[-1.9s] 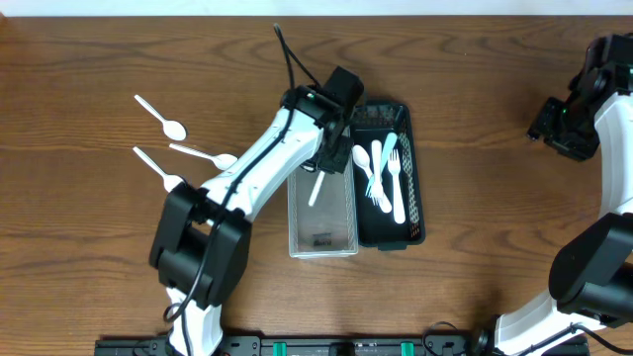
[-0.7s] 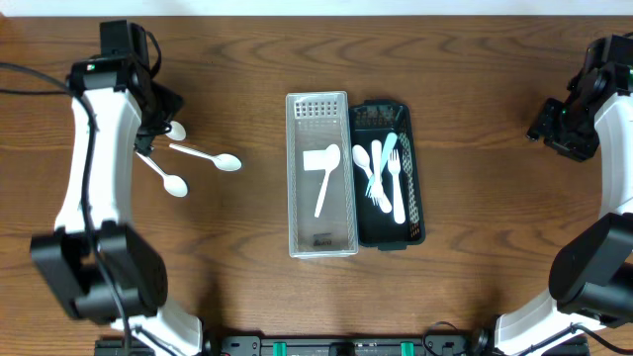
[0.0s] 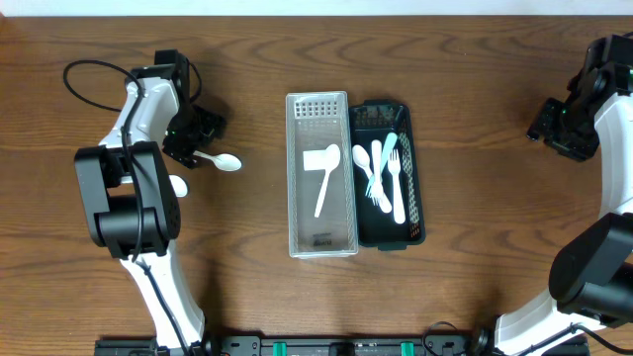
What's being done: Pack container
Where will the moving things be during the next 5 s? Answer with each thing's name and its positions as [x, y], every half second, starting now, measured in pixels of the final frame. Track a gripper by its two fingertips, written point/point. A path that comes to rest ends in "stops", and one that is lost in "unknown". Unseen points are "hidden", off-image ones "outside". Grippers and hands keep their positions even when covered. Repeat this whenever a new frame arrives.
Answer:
white plastic spoon: [207, 157] [207, 157] [207, 157] [208, 157] [242, 112] [280, 149] [310, 179] [306, 179] stops
robot's left gripper: [197, 164]/[218, 138] [200, 165]/[220, 142] [206, 159]/[214, 150] [211, 158]/[212, 157] [247, 105]/[248, 104] [321, 153]/[323, 153] [302, 163]/[320, 164] [157, 74]/[185, 56] [154, 111]/[175, 90] [143, 128]/[162, 107] [150, 133]/[168, 113]

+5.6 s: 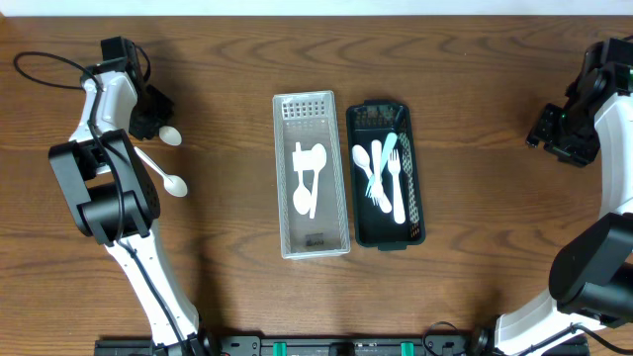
white plastic spoon: [155, 122] [156, 124] [175, 122] [243, 114] [263, 137] [283, 161] [299, 179] stops
robot's left gripper: [156, 131]/[165, 123] [160, 132]/[163, 130] [169, 117]/[170, 116] [267, 114]/[270, 113] [311, 165]/[314, 165] [303, 172]/[314, 173] [216, 113]/[243, 111] [120, 162]/[146, 139] [143, 186]/[164, 164] [147, 185]/[168, 165] [151, 188]/[170, 169]

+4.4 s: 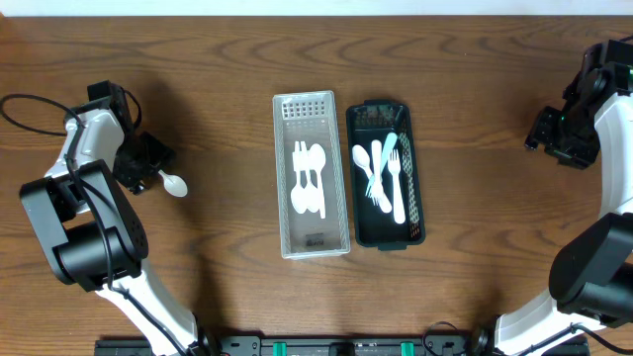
white plastic spoon: [161, 172] [161, 172] [157, 176] [163, 178] [214, 151] [245, 154] [269, 167] [293, 179] stops
robot's left gripper: [147, 186]/[168, 165] [150, 189]/[170, 169] [159, 182]/[163, 178] [165, 186]/[166, 185] [209, 138]/[210, 137] [287, 148]/[289, 147] [306, 167]/[311, 167] [295, 158]/[309, 159] [195, 107]/[213, 103] [123, 86]/[176, 61] [142, 112]/[200, 95]
robot's right gripper: [530, 147]/[559, 160] [530, 147]/[559, 160] [530, 147]/[559, 160] [530, 147]/[559, 160] [530, 146]/[559, 159] [529, 146]/[557, 159] [528, 146]/[557, 159] [528, 146]/[557, 158] [518, 115]/[551, 126] [470, 66]/[521, 71] [491, 90]/[554, 98]

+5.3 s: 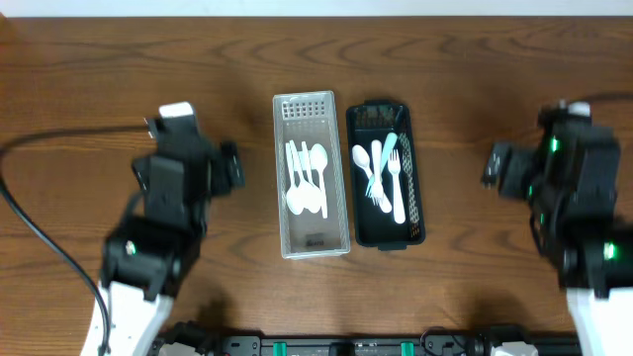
robot's left gripper: [166, 154]/[224, 146] [157, 211]/[217, 213] [156, 212]/[216, 214] [156, 212]/[216, 214] [156, 212]/[216, 214] [156, 212]/[216, 214] [156, 212]/[216, 214] [156, 212]/[216, 214] [161, 224]/[219, 228] [163, 186]/[226, 192] [201, 195]/[252, 210]
robot's right gripper: [494, 148]/[556, 159] [496, 217]/[556, 231] [495, 220]/[554, 234] [496, 221]/[556, 235] [500, 230]/[559, 242] [463, 197]/[517, 198] [454, 200]/[509, 195] stops

